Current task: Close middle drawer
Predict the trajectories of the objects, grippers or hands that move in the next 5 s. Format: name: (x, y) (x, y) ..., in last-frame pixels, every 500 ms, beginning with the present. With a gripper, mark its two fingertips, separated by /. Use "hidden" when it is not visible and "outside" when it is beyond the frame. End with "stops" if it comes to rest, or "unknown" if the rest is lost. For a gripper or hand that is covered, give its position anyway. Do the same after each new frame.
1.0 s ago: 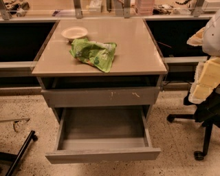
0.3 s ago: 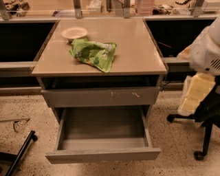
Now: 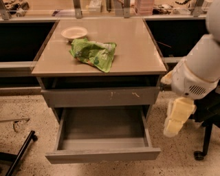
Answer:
robot gripper: (161, 81)/(169, 135) (159, 87)/(167, 141) (156, 96)/(164, 150) (138, 125)/(150, 173) (130, 135)/(144, 175) (124, 140)/(139, 175) (116, 147)/(130, 175) (109, 153)/(122, 175) (106, 156)/(119, 175) (102, 156)/(116, 175) (98, 156)/(113, 175)

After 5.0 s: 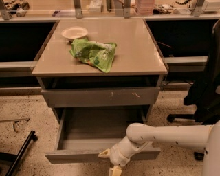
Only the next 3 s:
grey wooden drawer: (103, 134) (103, 129) (103, 123) (103, 119) (102, 114) (102, 110) (102, 109)
robot gripper: (98, 156)/(113, 175) (100, 148)/(111, 175) (104, 141)/(112, 175) (102, 135)/(111, 168) (100, 130)/(109, 159) (97, 124)/(106, 155) (97, 123)/(105, 154)

